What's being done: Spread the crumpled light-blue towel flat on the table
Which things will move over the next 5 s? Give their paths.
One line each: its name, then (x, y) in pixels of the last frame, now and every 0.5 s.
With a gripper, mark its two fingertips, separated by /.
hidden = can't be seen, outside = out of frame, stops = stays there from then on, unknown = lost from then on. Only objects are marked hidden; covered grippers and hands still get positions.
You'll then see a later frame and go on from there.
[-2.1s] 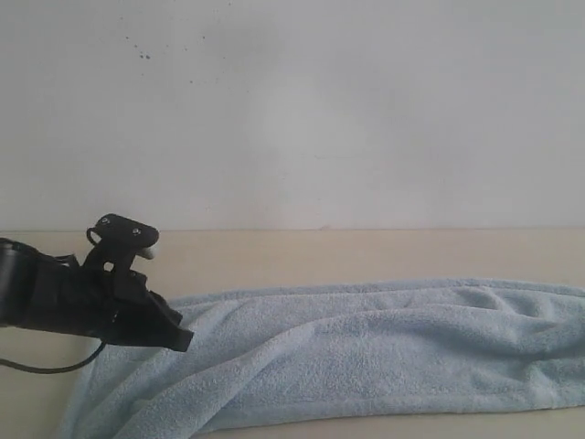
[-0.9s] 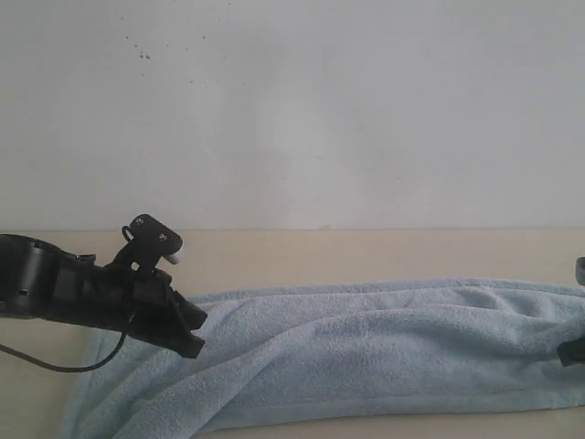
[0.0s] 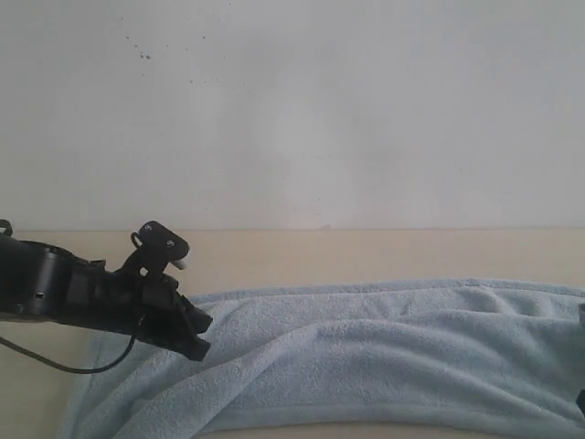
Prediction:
robot's left gripper: (206, 321)/(208, 323) (205, 281)/(208, 282) (195, 260)/(197, 262) (194, 258)/(197, 259) (193, 258)/(196, 259) (167, 275)/(169, 276) (180, 302)/(183, 303) stops
robot's right gripper: outside (471, 354)/(471, 354) (326, 379)/(327, 379) (319, 410)/(319, 410) outside (361, 423)/(361, 423) (582, 433)/(583, 433) outside outside outside/(576, 437) outside

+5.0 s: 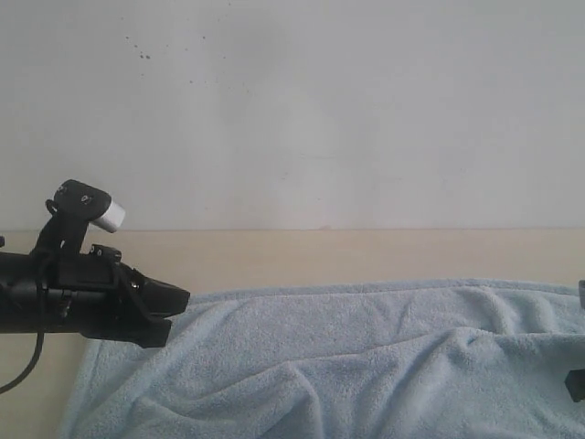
robot's left gripper: (182, 300)/(185, 301) (186, 303)/(188, 305) (190, 301)/(193, 302) (192, 299)/(194, 300) (194, 288)/(196, 289) (194, 288)/(196, 289) (180, 322)/(182, 323) (168, 308)/(170, 309) (110, 266)/(112, 266) (117, 328)/(120, 329) (124, 328)/(126, 328)
robot's right gripper: outside outside outside outside outside outside outside (568, 279)/(569, 279) (570, 302)/(570, 302) (557, 319)/(557, 320) (560, 325)/(560, 325)

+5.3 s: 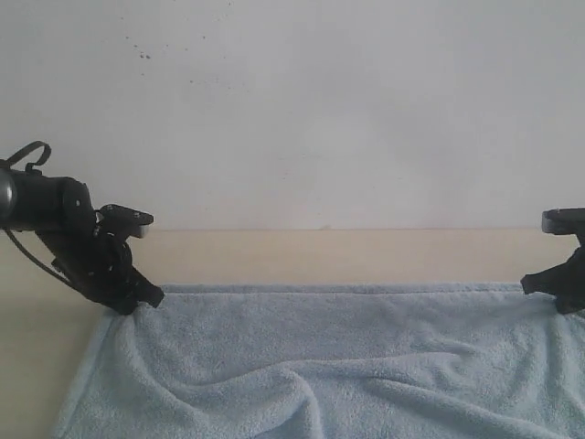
light-blue towel: (334, 369) (333, 367) (332, 366) (330, 363) (327, 358) stops
robot's left gripper: (129, 309)/(132, 310) (131, 236)/(134, 236) (148, 308)/(150, 309) (147, 319)/(149, 320) (146, 287)/(147, 288) (128, 291)/(131, 292) outside outside stops
robot's right gripper: (560, 308)/(560, 308) (572, 256)/(572, 256) (569, 332)/(569, 332) (566, 319)/(566, 319) (566, 300)/(566, 300) (573, 295)/(573, 295) outside outside outside outside outside

